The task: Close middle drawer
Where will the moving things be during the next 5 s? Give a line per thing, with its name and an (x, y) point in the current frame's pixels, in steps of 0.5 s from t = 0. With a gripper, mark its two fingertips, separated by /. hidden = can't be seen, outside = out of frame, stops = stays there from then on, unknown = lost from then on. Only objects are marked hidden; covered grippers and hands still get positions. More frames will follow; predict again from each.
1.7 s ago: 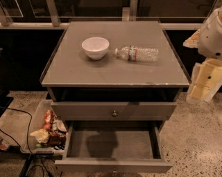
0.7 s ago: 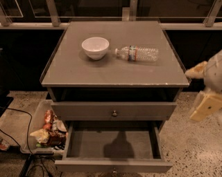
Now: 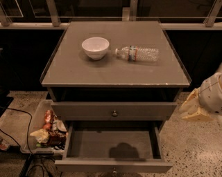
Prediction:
robot gripper: (179, 111)/(182, 118) (177, 113)/(179, 119) (169, 122)/(171, 127) (159, 134)/(159, 138) (154, 139)/(155, 142) (153, 139)/(154, 143) (151, 143)/(151, 147) (147, 149)/(147, 152) (144, 153)/(144, 157) (141, 163)/(141, 166) (138, 169)/(138, 172)

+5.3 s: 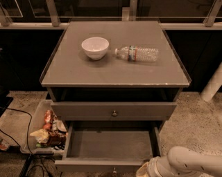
gray wooden drawer: (114, 147) (114, 147) (114, 147) (114, 146) (114, 142) (114, 139) (114, 137) (114, 136) stops
robot gripper: (137, 172)/(137, 176) (137, 173)/(137, 176) (136, 173)/(137, 176) (137, 170)/(136, 175) (137, 160)/(135, 173) (138, 151)/(134, 165) (136, 144)/(136, 146) (136, 141)/(136, 143) (136, 141)/(136, 143) (139, 141)/(139, 143) (146, 143)/(146, 146)

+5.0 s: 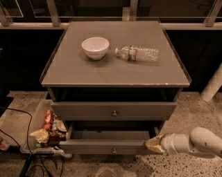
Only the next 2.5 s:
robot gripper: (146, 143)/(146, 146) (144, 147)/(145, 149) (143, 155)/(143, 158) (143, 155)/(143, 158) (143, 155)/(143, 158) (144, 146)/(140, 166)

